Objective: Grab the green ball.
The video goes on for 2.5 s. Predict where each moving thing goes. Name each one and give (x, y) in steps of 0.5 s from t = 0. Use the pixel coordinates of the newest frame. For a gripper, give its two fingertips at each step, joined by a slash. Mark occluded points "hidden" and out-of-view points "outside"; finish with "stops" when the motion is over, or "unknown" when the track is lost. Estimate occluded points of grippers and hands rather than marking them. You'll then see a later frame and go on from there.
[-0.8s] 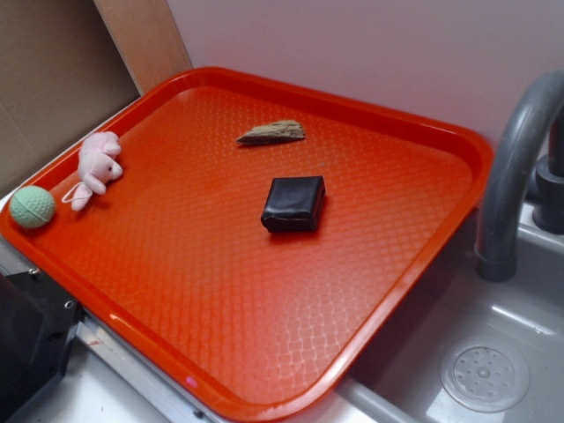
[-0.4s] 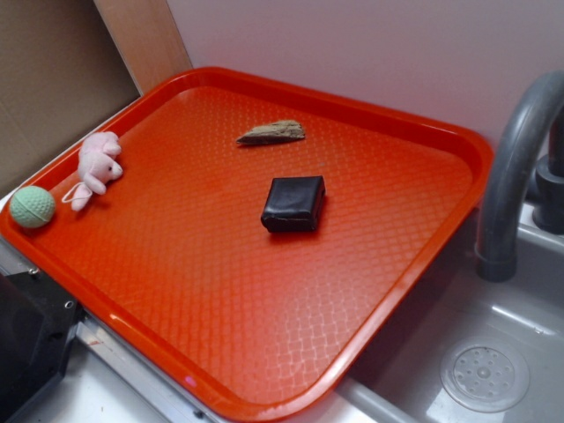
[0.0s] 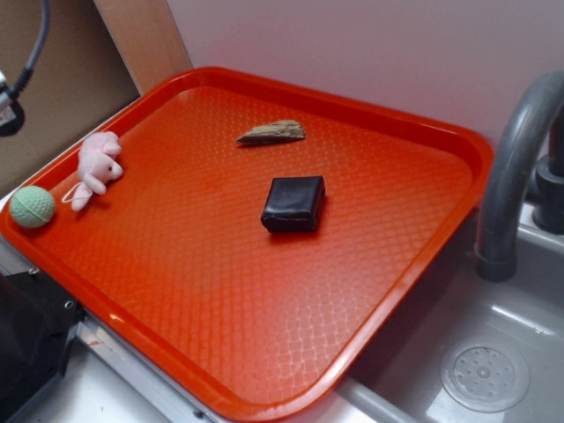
green dimpled ball: (33, 207) (33, 207) (26, 205) (30, 192) (51, 109) (72, 25)
black robot gripper: outside outside (26, 189)/(4, 220) (40, 178)/(16, 203) (63, 98)/(36, 118) (85, 18)/(56, 33)

